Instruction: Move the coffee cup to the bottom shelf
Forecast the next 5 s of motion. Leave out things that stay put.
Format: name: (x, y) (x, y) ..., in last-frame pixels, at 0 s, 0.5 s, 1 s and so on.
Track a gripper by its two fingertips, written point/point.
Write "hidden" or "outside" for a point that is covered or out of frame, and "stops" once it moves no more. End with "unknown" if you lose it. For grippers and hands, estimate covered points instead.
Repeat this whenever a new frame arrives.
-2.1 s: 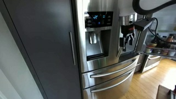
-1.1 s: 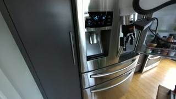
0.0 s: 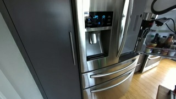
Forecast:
gripper: (144, 38)/(140, 41) (143, 38)/(139, 41) (139, 32)/(135, 36) (134, 28)/(129, 31) (133, 28)/(128, 30) (130, 27)/(124, 28) (125, 28)/(119, 28) (125, 28)/(119, 28) (124, 27)/(118, 27) (122, 27)/(117, 27) (120, 27)/(115, 27)

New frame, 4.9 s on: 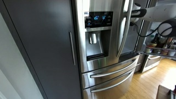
gripper: (121, 27)/(115, 27) (120, 27)/(115, 27) (119, 27)/(114, 27) (117, 27)/(113, 28) (118, 26)/(113, 27) (119, 28)/(114, 27) (119, 28)/(114, 27) (118, 30)/(114, 29) (116, 30)/(115, 30) (116, 30)/(116, 30) (117, 28)/(117, 28)

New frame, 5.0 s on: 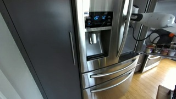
pale coffee cup: hidden hidden hidden hidden hidden (123, 43) (122, 46) (120, 48) hidden hidden hidden
gripper: (117, 28)/(117, 28) (119, 27)/(119, 27) (121, 30)/(120, 30) (122, 31)/(121, 31) (122, 34)/(122, 34) (124, 40)/(124, 40) (125, 44)/(125, 44) (123, 46)/(123, 46) (122, 46)/(122, 46) (122, 46)/(121, 46) (125, 44)/(121, 44)

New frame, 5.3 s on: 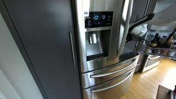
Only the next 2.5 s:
gripper: (126, 42)/(121, 42) (129, 39)/(124, 39) (138, 35)/(132, 35) (144, 35)/(138, 35) (148, 35)/(141, 34) (151, 34)/(144, 34)

